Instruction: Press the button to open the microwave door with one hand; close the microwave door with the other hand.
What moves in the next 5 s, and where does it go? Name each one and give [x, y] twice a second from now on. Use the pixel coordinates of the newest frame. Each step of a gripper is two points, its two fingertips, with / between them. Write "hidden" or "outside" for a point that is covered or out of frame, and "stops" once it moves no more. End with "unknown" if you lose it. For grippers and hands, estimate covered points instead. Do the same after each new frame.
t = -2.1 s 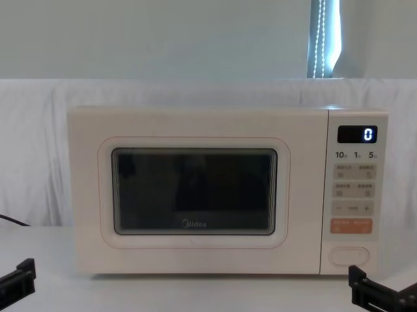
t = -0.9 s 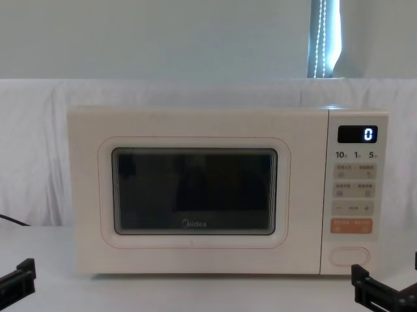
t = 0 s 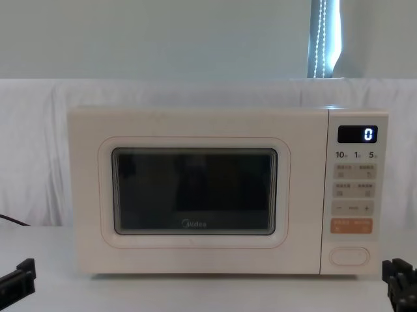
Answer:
right gripper: [386, 269]/[396, 267] [388, 269]/[395, 268] [375, 262]/[382, 261] [362, 255]/[369, 254] [358, 255]/[365, 254] [353, 252]/[359, 252] [351, 254]/[357, 254] [352, 254]/[358, 254] [352, 254]/[358, 254] [351, 255]/[357, 254] [348, 254]/[355, 253]

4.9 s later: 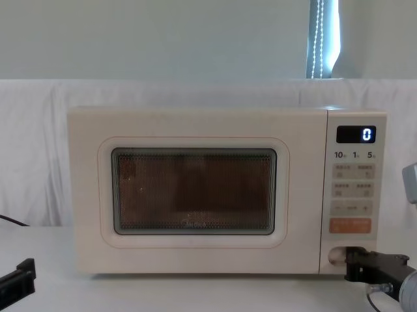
white microwave door with dark window: [197, 191] [189, 213] [149, 213] [109, 212] stops
right gripper: [349, 254]/[355, 253] [348, 254]/[354, 253] [351, 255]/[358, 254] [354, 255]/[361, 255] [380, 261]/[387, 261] [405, 267]/[412, 267] [408, 267]/[415, 266] [405, 266]/[412, 265] [393, 268]/[400, 267] [387, 268]/[403, 267] [376, 268]/[410, 266]

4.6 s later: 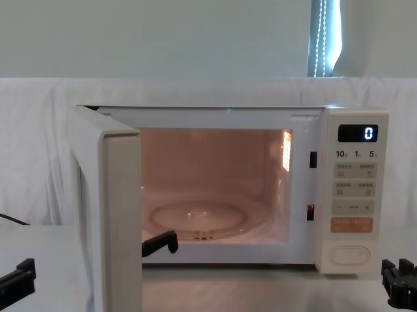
white microwave door with dark window: [109, 212] [109, 212] [109, 212] [109, 212] [109, 212] [109, 212] [109, 212] [109, 212] [111, 212] [138, 213] [166, 212]
left gripper: [30, 267]/[0, 263] [30, 267]/[0, 263] [27, 267]/[0, 263] [19, 266]/[0, 263] [1, 267]/[0, 266] outside outside [35, 150]/[27, 148] [58, 149]/[51, 147] [94, 145]/[86, 143] [129, 141]/[121, 139]
right gripper: [386, 268]/[403, 267] [373, 269]/[412, 265] [365, 269]/[416, 265] stops

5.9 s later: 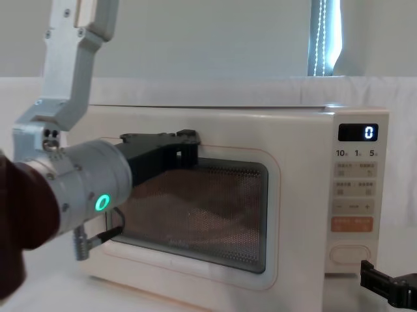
white microwave door with dark window: [198, 208] [202, 203] [203, 199] [202, 195] [201, 193] [200, 192] stops
left gripper: [194, 138]/[186, 136] [211, 136]/[203, 135] [214, 134]/[207, 132] [211, 132]/[205, 131] [216, 132]/[209, 131] [219, 130]/[213, 128] [221, 127]/[215, 126] [224, 125]/[217, 124] [218, 127]/[211, 126] [201, 136]/[194, 135] [177, 150]/[170, 148]

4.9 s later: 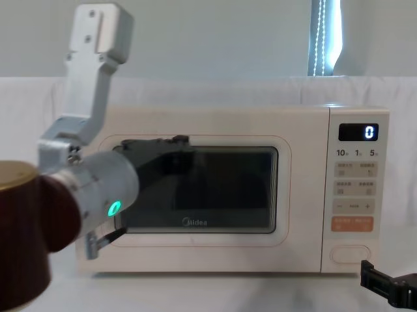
left gripper: [187, 143]/[180, 142] [139, 177]/[131, 175] [91, 220]/[83, 218] [82, 233]/[75, 232] [87, 238]/[67, 236] [101, 236]/[58, 235] [108, 236]/[51, 235] [113, 237]/[45, 235] stops

